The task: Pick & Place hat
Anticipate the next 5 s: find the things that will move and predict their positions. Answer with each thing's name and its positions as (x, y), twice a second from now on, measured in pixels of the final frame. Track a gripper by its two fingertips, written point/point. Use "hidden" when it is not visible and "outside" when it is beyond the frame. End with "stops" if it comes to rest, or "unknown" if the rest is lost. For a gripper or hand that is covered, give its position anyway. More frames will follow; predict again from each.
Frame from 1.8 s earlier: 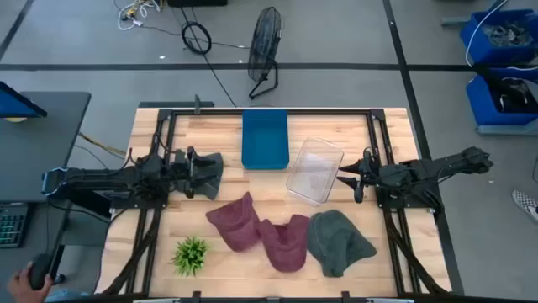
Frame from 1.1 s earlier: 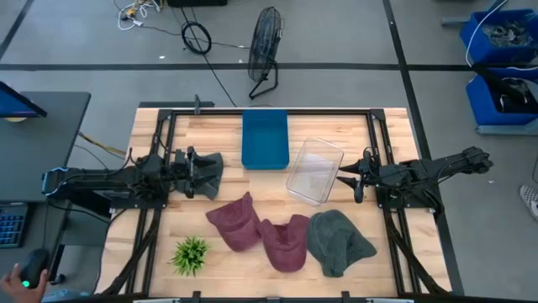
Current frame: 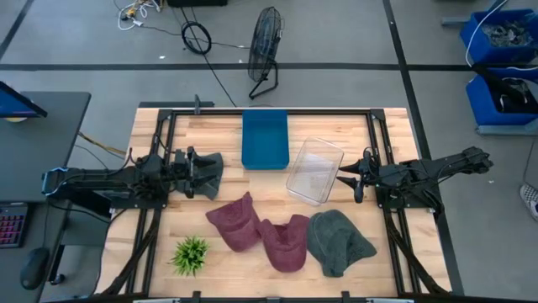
dark grey cap: (198, 175) (198, 175) (198, 175) (198, 175) (198, 175) (198, 175) (198, 175) (199, 176) (215, 166) (240, 150) (266, 133)
robot's left gripper: (216, 163)/(216, 175) (216, 161)/(215, 173) (216, 162)/(215, 172) (216, 159)/(216, 170) (204, 160)/(211, 166) (189, 161)/(199, 166) (190, 166)/(200, 169) (194, 169)/(196, 170) (209, 153)/(209, 153) (246, 126)/(246, 126) (266, 127)/(266, 128)

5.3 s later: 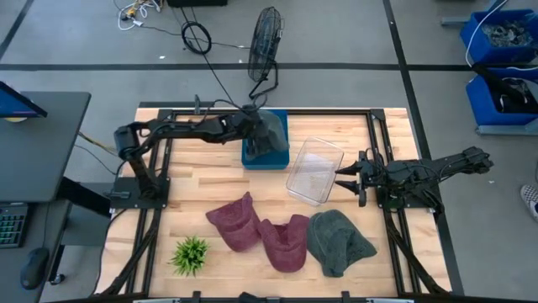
dark grey cap: (343, 240) (343, 240) (343, 240) (343, 240) (343, 240) (343, 240) (343, 241) (340, 242) (328, 229) (302, 182) (285, 161)
robot's left gripper: (264, 129)/(264, 130) (261, 125)/(261, 127) (263, 125)/(264, 133) (263, 134)/(264, 144) (236, 156)/(238, 165) (236, 181)/(237, 188) (236, 176)/(238, 185) (236, 175)/(238, 184) (236, 175)/(238, 184) (237, 175)/(240, 184) (241, 174)/(243, 184)
robot's right gripper: (335, 181)/(335, 172) (335, 181)/(335, 171) (335, 181)/(335, 172) (339, 202)/(335, 192) (337, 222)/(333, 212) (351, 239)/(347, 229) (342, 241)/(338, 231) (340, 238)/(340, 237) (331, 226)/(331, 225) (305, 167)/(305, 167) (281, 129)/(281, 129)

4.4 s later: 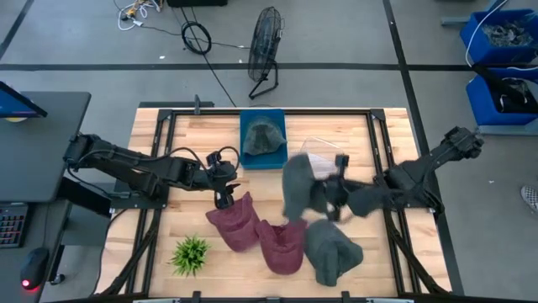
dark grey cap: (306, 186) (288, 165) (270, 145) (265, 138) (269, 141) stops
robot's right gripper: (309, 180)/(310, 179) (285, 134)/(285, 133) (270, 127)/(270, 126) (271, 136)/(271, 133) (276, 138)/(277, 127) (294, 147)/(293, 134) (329, 197)/(325, 183) (347, 253)/(340, 238) (338, 249)/(333, 235) (334, 249)/(330, 240) (333, 253)/(333, 252)

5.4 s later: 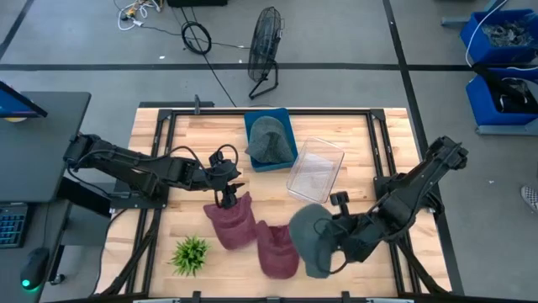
dark grey cap: (316, 240) (294, 164) (273, 135) (272, 140) stops
maroon cap: (279, 248) (279, 248) (279, 248) (279, 248) (279, 248) (279, 248) (279, 248) (279, 248) (279, 248) (280, 246) (284, 227)
robot's left gripper: (241, 174)/(244, 184) (243, 173)/(246, 182) (243, 172)/(247, 181) (243, 172)/(247, 181) (243, 172)/(246, 181) (244, 183)/(246, 192) (238, 200)/(240, 209) stops
robot's right gripper: (325, 227)/(325, 227) (304, 160)/(304, 159) (281, 127)/(282, 127) (277, 136)/(277, 136) (275, 140)/(275, 134) (283, 141)/(283, 128) (296, 191)/(293, 179) (290, 250)/(283, 237) (281, 259)/(276, 247) (282, 253)/(281, 249) (288, 231)/(288, 231)

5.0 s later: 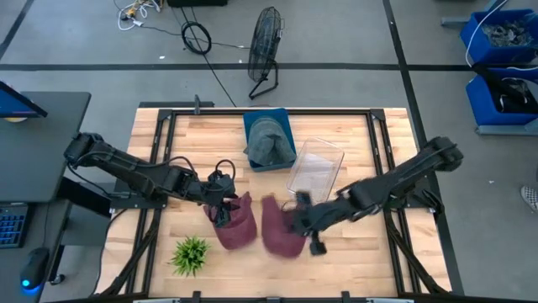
maroon cap: (284, 227) (319, 158) (310, 165) (307, 173) (306, 176) (306, 175) (306, 174) (304, 173) (311, 179) (317, 187) (319, 193)
clear plastic bin: (315, 172) (315, 172) (315, 173) (316, 177) (317, 180) (317, 180) (317, 180) (316, 180) (316, 180) (319, 184) (322, 189)
robot's right gripper: (288, 231)/(288, 231) (321, 159)/(321, 159) (309, 171)/(309, 171) (310, 184)/(310, 184) (312, 182)/(312, 177) (302, 174)/(304, 162) (303, 167)/(307, 159) (301, 164)/(301, 163) (318, 170)/(318, 170) (320, 181)/(320, 181) (312, 184)/(312, 180)

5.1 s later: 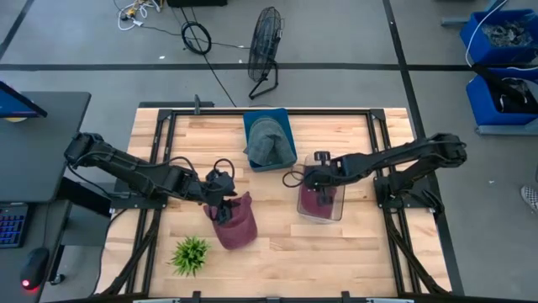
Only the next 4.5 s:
maroon cap: (233, 221) (233, 221) (233, 221) (242, 219) (252, 215) (258, 209) (257, 204) (269, 190) (295, 177) (313, 179)
robot's left gripper: (237, 195)/(240, 204) (227, 199)/(231, 207) (231, 215)/(233, 224) (233, 219)/(233, 221) (252, 216)/(252, 216) (256, 208)/(256, 208) (257, 208)/(257, 208) (256, 202)/(257, 208) (254, 192)/(255, 200) (247, 191)/(248, 199)
robot's right gripper: (313, 182)/(313, 177) (308, 181)/(308, 171) (304, 182)/(304, 172) (298, 186)/(297, 176) (269, 213)/(265, 203) (262, 217)/(259, 207) (263, 210)/(262, 205) (265, 201)/(265, 201) (300, 183)/(300, 182) (319, 177)/(319, 177)

